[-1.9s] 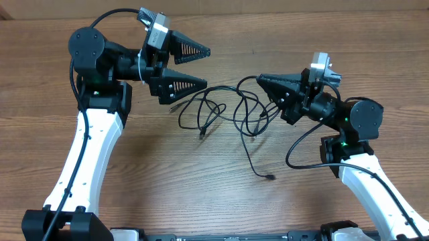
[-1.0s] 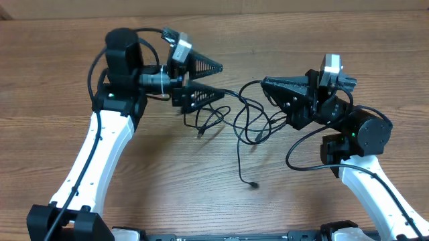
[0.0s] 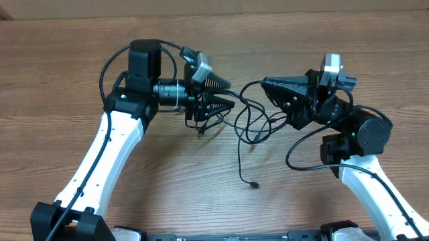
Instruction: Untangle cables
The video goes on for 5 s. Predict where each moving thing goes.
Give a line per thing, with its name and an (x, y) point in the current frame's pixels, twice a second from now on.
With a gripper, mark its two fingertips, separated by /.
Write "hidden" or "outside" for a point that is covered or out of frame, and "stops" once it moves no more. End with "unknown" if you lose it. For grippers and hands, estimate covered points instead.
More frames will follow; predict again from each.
short black USB cable: (247, 125) (244, 120) (238, 109) (234, 98) (234, 100) (234, 102) (234, 100) (231, 102) (229, 103) (233, 107) (243, 116)
black cable with silver plug: (234, 111) (231, 109) (225, 102) (221, 93) (223, 94) (221, 95) (219, 98) (218, 101) (217, 103) (221, 107) (233, 114)
long black USB cable: (225, 110) (221, 110) (216, 103) (211, 95) (212, 96) (211, 96) (210, 97) (210, 98) (209, 99) (213, 102) (224, 110)
robot's left gripper: (230, 86)/(233, 103) (232, 94)/(232, 94) (226, 81)/(226, 81) (220, 72)/(220, 72) (220, 74)/(220, 75) (220, 75)/(220, 75) (220, 75)/(220, 75) (220, 77)/(220, 77) (217, 75)/(217, 75) (221, 78)/(221, 78) (242, 92)/(241, 92)
robot's right gripper: (265, 80)/(265, 80) (261, 81)/(262, 77) (249, 99)/(260, 81) (248, 109)/(264, 98) (250, 98)/(267, 85) (254, 99)/(275, 92) (265, 110)/(292, 109) (274, 105)/(303, 106) (260, 83)/(285, 74) (249, 101)/(266, 84) (253, 100)/(275, 89)

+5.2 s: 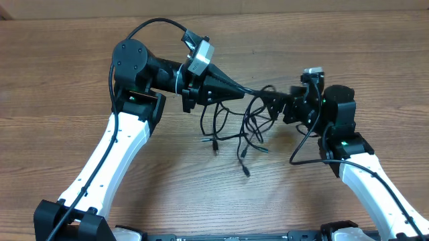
short black USB cable: (248, 120) (251, 118) (232, 103) (207, 86) (182, 69) (168, 69) (153, 69) (156, 72) (160, 75) (176, 88) (203, 96)
black cable with silver plug: (239, 117) (235, 110) (215, 101) (190, 91) (166, 82) (158, 82) (151, 82) (156, 88) (161, 94) (175, 101) (200, 109)
long black USB cable: (229, 114) (223, 108) (200, 99) (173, 88) (146, 78) (133, 75) (119, 72) (130, 77) (141, 82) (156, 90) (184, 96)
robot's left gripper: (243, 93)/(243, 93) (237, 88)/(237, 88) (187, 66)/(187, 66) (163, 54)/(163, 54) (124, 37)/(124, 37) (109, 31)/(109, 31) (79, 19)/(79, 19) (84, 26)/(84, 26) (128, 38)/(128, 38) (159, 52)/(159, 52) (177, 38)/(177, 38)
robot's right gripper: (266, 93)/(293, 89) (272, 110)/(300, 112) (272, 110)/(300, 112) (272, 110)/(300, 112) (274, 112)/(303, 114) (277, 110)/(306, 112) (278, 105)/(307, 107) (288, 98)/(317, 102) (276, 80)/(299, 85) (258, 90)/(273, 75) (256, 97)/(268, 82)

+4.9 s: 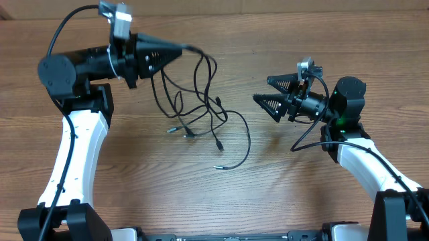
short black USB cable: (202, 94) (204, 106) (206, 113) (207, 120) (210, 124) (194, 109) (172, 84) (175, 84) (209, 98) (227, 102) (243, 105)
black cable with silver plug: (199, 107) (204, 118) (207, 122) (210, 126) (213, 129) (196, 117) (171, 95) (171, 87) (204, 99) (219, 102) (234, 107)
long black USB cable: (185, 94) (181, 107) (179, 114) (177, 121) (177, 125) (164, 114) (149, 94) (158, 91) (197, 96) (215, 97) (225, 92)
robot's left gripper: (179, 48)/(179, 48) (179, 65)/(179, 65) (174, 88)/(174, 88) (186, 92)/(186, 92) (201, 100)/(201, 100) (183, 93)/(183, 93) (126, 20)/(127, 20) (166, 28)/(166, 28) (221, 53)/(246, 72) (218, 49)/(245, 68) (171, 49)/(206, 68)
robot's right gripper: (256, 97)/(268, 80) (258, 96)/(272, 88) (258, 97)/(273, 92) (273, 79)/(298, 81) (278, 84)/(306, 88) (287, 93)/(318, 98) (287, 94)/(318, 99) (287, 91)/(318, 96) stops

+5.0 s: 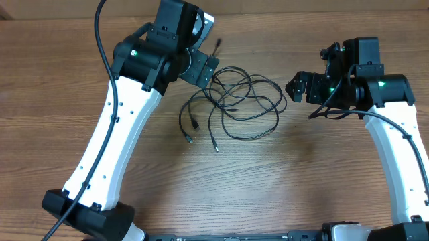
short black USB cable: (243, 105) (243, 106) (243, 106) (243, 106) (243, 106) (242, 106) (240, 105) (240, 106) (237, 100) (244, 101) (266, 118)
black cable with silver plug: (234, 107) (234, 107) (234, 107) (234, 107) (234, 107) (234, 107) (233, 108) (233, 108) (231, 110) (232, 113) (238, 117)
long black USB cable: (225, 92) (225, 92) (225, 92) (225, 92) (225, 92) (225, 92) (224, 92) (223, 91) (221, 91) (221, 93) (229, 101)
robot's left gripper: (171, 49)/(206, 68) (172, 63)/(206, 80) stops
robot's right gripper: (288, 90)/(319, 95) (288, 87)/(319, 92) (283, 90)/(312, 101) (280, 100)/(302, 116) (280, 105)/(296, 118) (272, 105)/(286, 116) (270, 109)/(274, 113) (270, 112)/(270, 112) (272, 97)/(272, 97) (279, 48)/(279, 48) outside

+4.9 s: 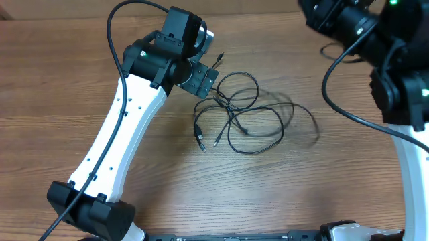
short black USB cable: (267, 117) (265, 120) (265, 120) (265, 120) (264, 120) (264, 120) (264, 120) (255, 108) (247, 90) (268, 45) (274, 23)
black cable with silver plug: (238, 116) (238, 117) (238, 117) (238, 117) (238, 117) (238, 117) (238, 117) (236, 117) (236, 116) (251, 110) (255, 107)
long black USB cable: (229, 100) (229, 101) (229, 101) (229, 101) (229, 101) (229, 101) (229, 101) (225, 101) (225, 100) (239, 95) (246, 95)
robot's right gripper: outside (307, 33)/(322, 44) (305, 90)/(332, 116) (290, 129)/(308, 153) (291, 140)/(301, 159) (294, 139)/(303, 155) (300, 144)/(304, 151) (291, 136)/(291, 136) (278, 54)/(278, 54) outside outside

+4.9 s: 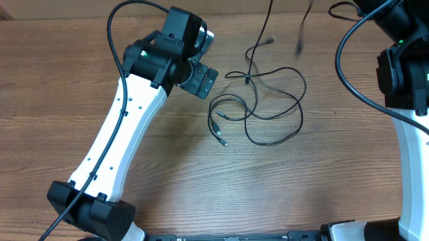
short black USB cable: (273, 20) (277, 37) (279, 34) (280, 29) (281, 23) (273, 23) (275, 25) (282, 40) (310, 27) (305, 32) (299, 36)

